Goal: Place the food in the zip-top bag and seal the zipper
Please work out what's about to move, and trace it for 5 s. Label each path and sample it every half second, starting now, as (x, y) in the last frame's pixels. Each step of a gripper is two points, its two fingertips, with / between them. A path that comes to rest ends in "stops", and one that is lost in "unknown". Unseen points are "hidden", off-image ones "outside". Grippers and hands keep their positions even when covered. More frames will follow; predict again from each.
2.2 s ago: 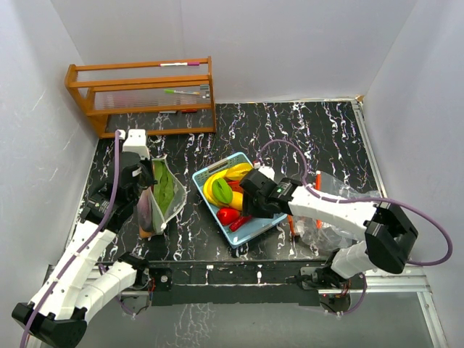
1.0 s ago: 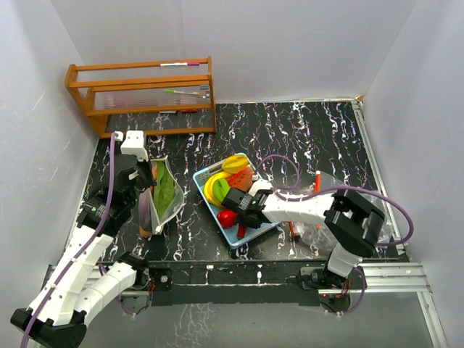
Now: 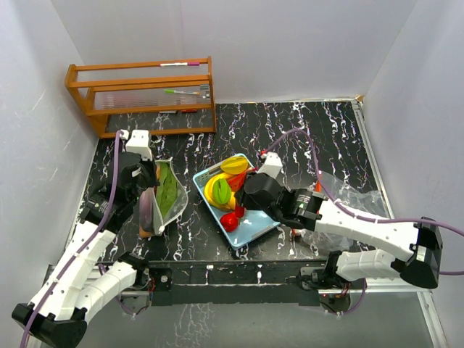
polka-dot zip-top bag: (162, 199) (163, 200) (161, 201) (163, 199) (167, 200) (167, 201) (168, 201) (168, 201) (176, 200) (187, 198) (189, 196)
red chili pepper: (241, 196) (192, 186) (175, 207) (170, 192) (170, 201) (177, 213) (178, 214) (178, 214) (183, 211) (190, 205) (192, 204)
robot's left gripper: (154, 165)/(155, 165) (161, 167)/(162, 167) (161, 167)/(162, 167) (161, 167)/(162, 167) (162, 168)/(163, 168) (163, 168)/(163, 168) (165, 167)/(166, 167) (166, 167)/(167, 167) (169, 168)/(170, 168) (173, 166)/(192, 171) (165, 181)/(186, 191)
robot's right gripper: (236, 194)/(243, 194) (187, 192)/(192, 189) (170, 211)/(173, 208) (167, 197)/(171, 196) (161, 191)/(174, 191) (165, 196)/(182, 193) (190, 197)/(208, 193) (192, 200)/(207, 197) (195, 195)/(197, 195) (202, 186)/(205, 186) (204, 175)/(206, 175)

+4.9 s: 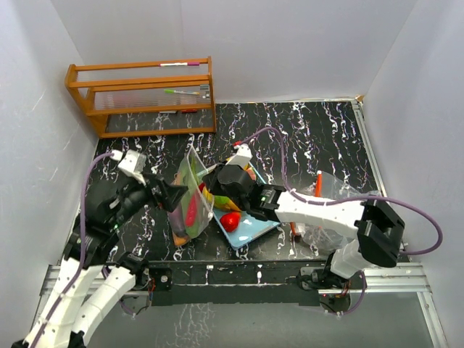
polka-dot zip-top bag: (190, 197) (186, 190) (180, 176) (171, 160) (174, 165) (177, 172) (179, 192) (178, 196) (178, 207) (178, 211) (192, 220)
red chili pepper: (192, 206) (188, 196) (180, 180) (171, 163) (173, 168) (174, 177) (178, 191) (179, 197) (179, 202) (177, 211) (187, 220)
robot's left gripper: (165, 176)/(187, 186) (171, 195)/(190, 202) (168, 194)/(188, 199) (163, 185)/(186, 187) (169, 176)/(169, 176) (165, 172)/(166, 173) (171, 178)/(172, 179) (176, 183)/(177, 184) (168, 185)/(169, 185) (169, 195)/(170, 196) (175, 198)/(176, 198)
robot's right gripper: (205, 177)/(207, 177) (196, 165)/(198, 165) (190, 151)/(191, 152) (179, 138)/(181, 139) (180, 142)/(182, 143) (200, 155)/(206, 158) (211, 157)/(225, 153) (210, 170)/(223, 162) (192, 183)/(196, 165) (187, 183)/(187, 162) (186, 200)/(181, 178)

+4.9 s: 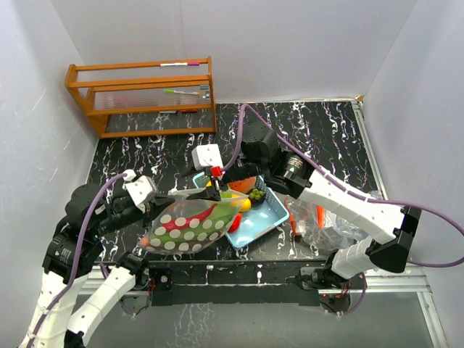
polka-dot zip-top bag: (191, 221) (197, 215) (193, 217) (191, 216) (190, 215) (189, 215) (189, 215) (189, 215) (189, 215) (184, 215) (181, 215)
red chili pepper: (187, 221) (190, 215) (187, 216) (186, 215) (186, 214) (185, 214) (185, 214) (185, 214) (184, 214) (181, 213) (179, 213)
robot's right gripper: (185, 197)/(181, 176) (179, 199)/(175, 182) (173, 194)/(172, 182) (174, 190)/(173, 185) (184, 191)/(184, 185) (181, 198)/(180, 180) (176, 198)/(174, 182) (174, 196)/(172, 183) (173, 192)/(172, 187) stops

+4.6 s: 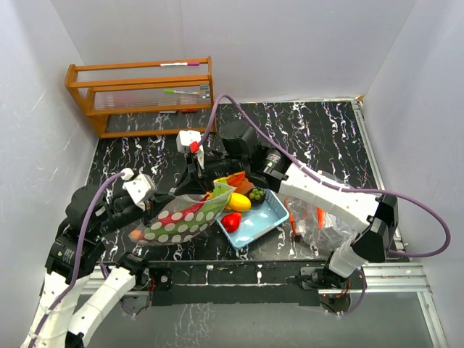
polka-dot zip-top bag: (183, 215) (181, 214) (181, 214) (181, 214) (186, 213) (196, 212) (199, 217) (201, 217) (202, 217) (203, 217) (204, 222)
red chili pepper: (181, 213) (178, 213) (178, 213) (179, 212) (182, 211) (191, 210) (194, 215) (196, 215) (196, 215) (196, 215) (196, 219)
robot's left gripper: (175, 194)/(175, 195) (174, 194)/(175, 194) (174, 192)/(174, 193) (174, 193)/(175, 194) (173, 192)/(175, 195) (172, 183)/(183, 201) (170, 175)/(187, 204) (178, 180)/(187, 199) (184, 188)/(186, 192) (186, 192)/(187, 193) (189, 195)/(190, 196)
robot's right gripper: (174, 191)/(174, 187) (175, 190)/(175, 186) (182, 194)/(183, 170) (179, 191)/(178, 188) (179, 191)/(179, 190) (180, 194)/(180, 192) (185, 197)/(184, 195) (188, 199)/(187, 196) (188, 198)/(187, 196) (189, 198)/(188, 196) (196, 202)/(193, 183)

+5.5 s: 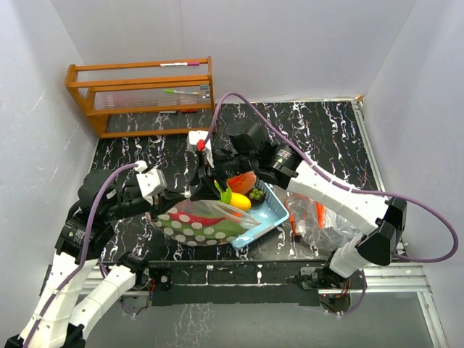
polka-dot zip-top bag: (202, 222) (202, 221) (202, 221) (202, 221) (201, 221) (201, 220) (201, 220) (201, 221) (199, 222) (193, 215) (187, 211)
red chili pepper: (195, 219) (195, 218) (195, 218) (195, 218) (195, 218) (194, 217) (194, 217) (194, 219) (193, 219) (188, 213) (185, 209)
robot's left gripper: (188, 194)/(189, 195) (188, 194)/(188, 195) (188, 195)/(188, 195) (188, 195)/(188, 195) (188, 195)/(188, 195) (187, 193)/(187, 194) (186, 193)/(187, 194) (186, 195)/(186, 196) (185, 194)/(185, 195) (181, 190)/(182, 191) (177, 184)/(178, 185)
robot's right gripper: (189, 197)/(189, 184) (188, 197)/(187, 182) (189, 195)/(187, 178) (187, 195)/(187, 178) (186, 197)/(185, 183) (185, 195)/(185, 188) (184, 194)/(184, 191) (186, 197)/(186, 194) (191, 198)/(191, 195) (200, 200)/(201, 196) (209, 198)/(210, 194)

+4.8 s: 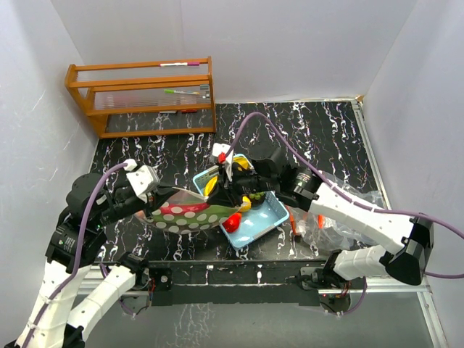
polka-dot zip-top bag: (188, 211) (185, 210) (186, 206) (184, 204) (182, 199) (175, 184) (162, 153) (155, 144) (170, 151) (182, 156) (185, 157)
red chili pepper: (186, 209) (185, 208) (185, 204) (182, 202) (179, 196) (172, 179) (157, 143) (149, 139) (168, 151) (190, 161) (196, 163)
robot's left gripper: (179, 186)/(179, 187) (175, 182)/(175, 183) (173, 181)/(173, 182) (168, 177)/(169, 177) (164, 174)/(164, 174) (157, 159)/(158, 159) (151, 117)/(152, 117) (133, 126)/(158, 126) (126, 125)/(155, 124) (172, 155)/(191, 160) (177, 163)/(196, 173)
robot's right gripper: (207, 200)/(207, 197) (219, 194)/(220, 191) (231, 190)/(232, 187) (237, 191)/(238, 188) (241, 194)/(243, 190) (231, 182)/(247, 159) (230, 174)/(249, 154) (236, 175)/(257, 155) (244, 171)/(270, 163) (286, 175)/(314, 181) (317, 175)/(342, 186)

